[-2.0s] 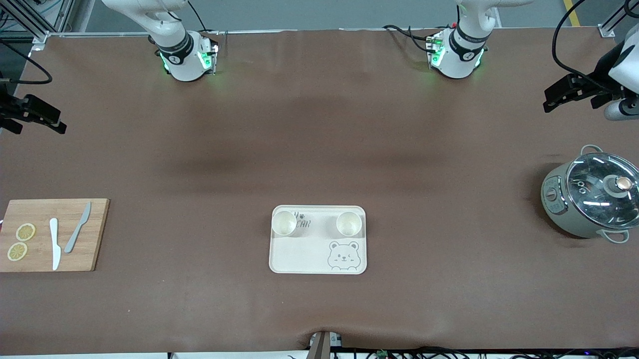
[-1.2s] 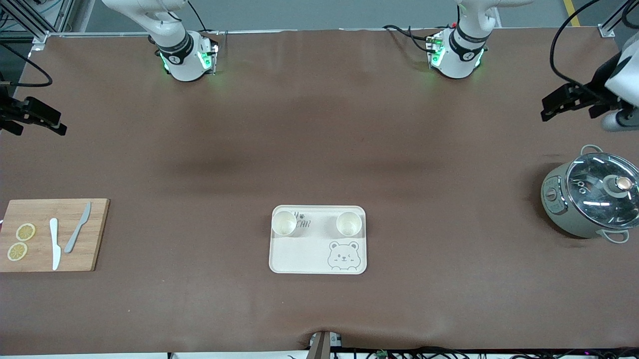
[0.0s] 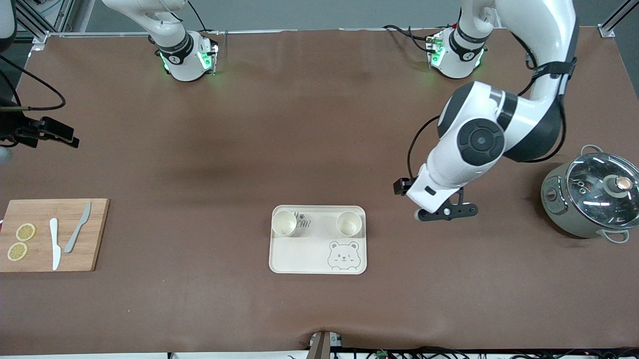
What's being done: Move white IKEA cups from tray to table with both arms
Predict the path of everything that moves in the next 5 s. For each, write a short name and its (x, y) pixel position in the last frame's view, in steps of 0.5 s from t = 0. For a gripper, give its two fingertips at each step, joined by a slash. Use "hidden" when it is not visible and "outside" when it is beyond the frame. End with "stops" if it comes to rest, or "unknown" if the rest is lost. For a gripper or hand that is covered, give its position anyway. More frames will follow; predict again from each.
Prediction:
white cup: (285, 222) (285, 222) (285, 222) (285, 222) (285, 222) (285, 222) (285, 222) (285, 222) (279, 222) (254, 227) (215, 223)
white cup: (348, 223) (348, 223) (348, 223) (348, 223) (348, 223) (350, 227) (403, 233) (458, 227) (470, 218) (468, 213) (466, 209)
robot's left gripper: (403, 192)/(436, 188) (376, 215)/(406, 213) (349, 223)/(376, 220) (349, 222)/(370, 219) (358, 223)/(360, 222) (358, 227)/(359, 227) (419, 233)/(420, 233) (473, 225)/(474, 225) (477, 214)/(478, 213) (472, 209)/(478, 206) (484, 211)/(508, 201)
robot's right gripper: (39, 144)/(77, 144) (50, 156)/(86, 157) (102, 196)/(134, 195) (161, 203)/(190, 209) (199, 205)/(226, 215) (243, 211)/(267, 223) (260, 213)/(278, 224) (268, 213)/(279, 220) (276, 215)/(277, 215) (268, 224)/(268, 225) (200, 219)/(201, 219)

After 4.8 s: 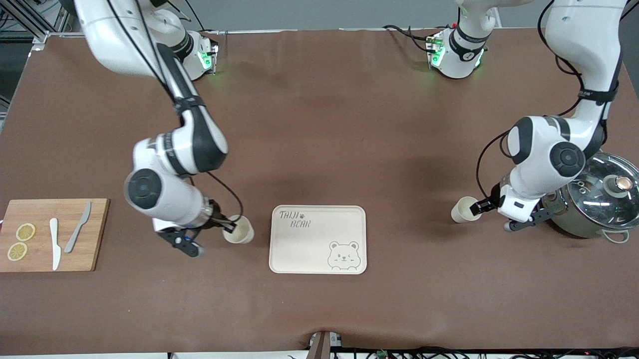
white cup: (239, 230) (177, 212) (136, 181) (134, 179) (134, 177) (137, 175) stops
robot's left gripper: (475, 213)/(492, 206) (508, 203)/(537, 191) (541, 185)/(575, 173) (563, 155)/(602, 144) (587, 119)/(632, 112) (571, 107)/(615, 102) (555, 107)/(599, 104) (551, 106)/(595, 104) (544, 102)/(588, 100) (547, 97)/(592, 95) (547, 97)/(592, 95)
robot's right gripper: (228, 223)/(228, 224) (163, 208)/(164, 208) (120, 181)/(120, 181) (120, 179)/(121, 179) (119, 175)/(120, 175) (125, 174)/(126, 174) (118, 173)/(135, 170) (78, 193)/(106, 188) (53, 189)/(85, 189) (31, 141)/(67, 141) (22, 136)/(66, 134)

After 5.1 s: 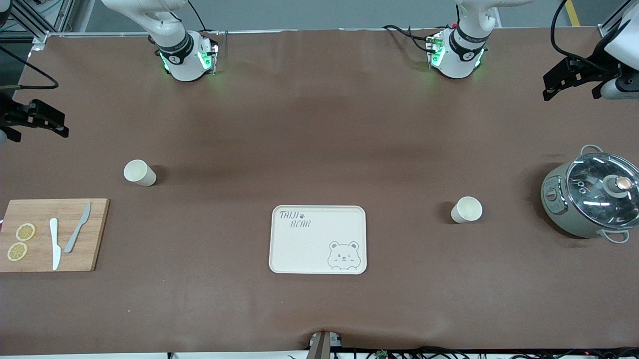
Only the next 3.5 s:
robot's left gripper: (547, 97)/(592, 95) (547, 97)/(592, 95) (549, 97)/(595, 95) (552, 97)/(597, 95) (556, 98)/(601, 95) (555, 105)/(600, 103) (556, 106)/(601, 103) (562, 106)/(607, 103)
robot's right gripper: (22, 138)/(66, 134) (8, 135)/(52, 129) (2, 134)/(47, 129) (2, 132)/(46, 130) stops

